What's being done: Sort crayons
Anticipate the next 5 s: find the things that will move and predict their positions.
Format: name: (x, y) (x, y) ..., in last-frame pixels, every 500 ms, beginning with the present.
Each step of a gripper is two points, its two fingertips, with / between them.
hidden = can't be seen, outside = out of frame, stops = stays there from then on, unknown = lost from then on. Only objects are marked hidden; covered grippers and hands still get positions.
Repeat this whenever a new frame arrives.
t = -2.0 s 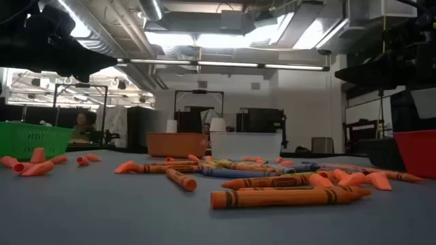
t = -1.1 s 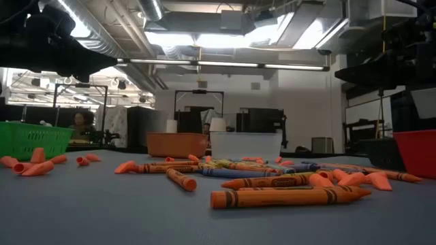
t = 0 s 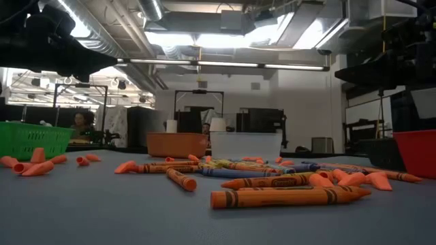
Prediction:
robot's right gripper: (339, 75)/(335, 77) (339, 63)/(335, 69) (340, 51)/(335, 60) (346, 14)/(336, 35) (306, 25)/(303, 42) (291, 89)/(296, 98) (300, 143)/(307, 144) (307, 166)/(315, 165) (309, 166)/(314, 166) (310, 166)/(312, 166) (309, 166)/(310, 166)

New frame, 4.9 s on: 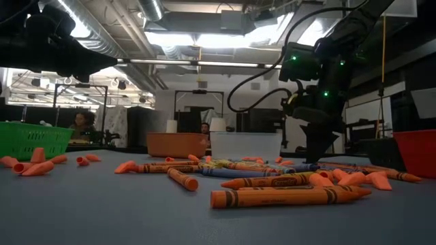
blue crayon: (315, 164) (295, 143) (274, 122) (257, 106) (252, 108) hidden hidden hidden hidden hidden hidden
robot's left gripper: (117, 61)/(117, 61) (117, 61)/(117, 61) (117, 61)/(117, 61) (117, 61)/(117, 61) (117, 61)/(117, 61) (117, 61)/(117, 61) (117, 61)/(117, 61) (118, 53)/(117, 52) (133, 42)/(131, 36) (177, 49)/(176, 44) (188, 77)/(187, 69)
robot's right gripper: (310, 166)/(310, 166) (305, 159)/(306, 159) (270, 124)/(271, 124) (248, 94)/(248, 94) (247, 106)/(248, 106) (247, 110)/(247, 110) (246, 110)/(248, 110) (245, 110)/(249, 109) (246, 109)/(249, 108) (252, 99)/(255, 99) (261, 85)/(262, 87)

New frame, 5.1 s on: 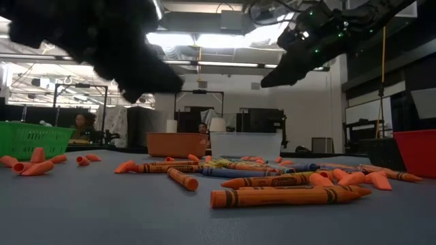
orange crayon: (174, 164) (174, 164) (174, 164) (174, 164) (176, 164) (178, 160) (186, 140) (195, 119) hidden hidden hidden
robot's left gripper: (182, 94)/(181, 87) (159, 130)/(159, 128) (155, 161)/(157, 160) (153, 172)/(155, 172) (154, 172)/(154, 172) (157, 166)/(157, 166) (179, 129)/(179, 128) (186, 120)/(187, 120) (177, 123)/(177, 123) (176, 127)/(176, 127) (175, 127)/(179, 128)
robot's right gripper: (262, 81)/(262, 84) (261, 69)/(258, 73) (266, 57)/(260, 63) (266, 57)/(260, 63) (272, 67)/(265, 72) (286, 70)/(280, 74) (296, 64)/(289, 68) (297, 66)/(291, 70) stops

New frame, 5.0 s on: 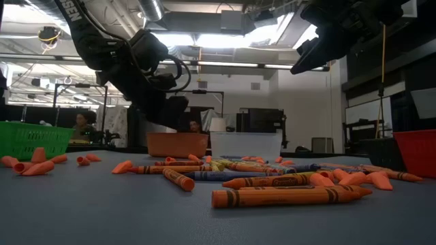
orange crayon: (179, 163) (179, 163) (179, 163) (179, 163) (179, 163) (179, 163) (179, 163) (179, 163) (181, 163) (186, 164) (191, 161)
robot's left gripper: (175, 127)/(179, 128) (188, 131)/(191, 130) (195, 128)/(197, 126) (187, 123)/(188, 120) (175, 131)/(175, 129) (167, 159)/(168, 159) (165, 161)/(166, 160) (165, 161)/(166, 161) (161, 168)/(162, 169) (163, 174)/(163, 175) (169, 168)/(169, 168)

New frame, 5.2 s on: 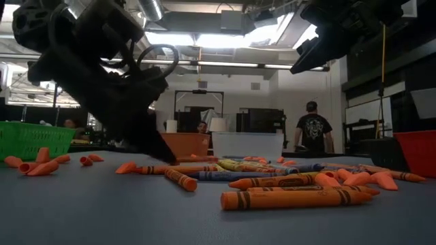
orange crayon: (193, 159) (203, 123) (194, 113) (174, 126) hidden hidden hidden hidden hidden hidden hidden
robot's left gripper: (174, 158)/(174, 158) (193, 120)/(193, 120) (184, 113)/(184, 114) (169, 129)/(169, 129) (163, 132)/(166, 133) stops
robot's right gripper: (299, 67)/(292, 71) (298, 67)/(292, 71) (298, 67)/(291, 71) (298, 66)/(291, 71) (296, 64)/(290, 69) (292, 65)/(286, 69) (261, 106)/(258, 107) (255, 147)/(253, 145) (258, 165)/(255, 162) stops

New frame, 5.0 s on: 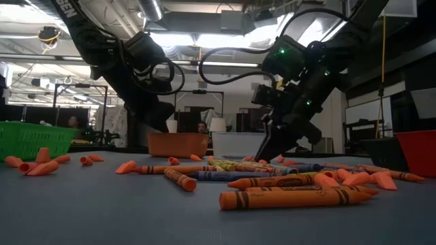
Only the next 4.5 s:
gray-blue crayon: (248, 162) (269, 136) (325, 102) (403, 114) (414, 122) hidden hidden hidden hidden hidden
robot's left gripper: (165, 130)/(168, 132) (165, 130)/(168, 132) (165, 130)/(168, 132) (165, 130)/(168, 132) (169, 126)/(172, 128) (193, 109)/(196, 108) (206, 92)/(205, 89) (180, 82)/(177, 76) (158, 112)/(155, 108) (151, 162)/(147, 161)
robot's right gripper: (258, 164)/(257, 163) (273, 128)/(272, 128) (337, 100)/(337, 101) (411, 113)/(411, 113) (433, 113)/(432, 114) (433, 113)/(430, 114) (429, 113)/(427, 114) stops

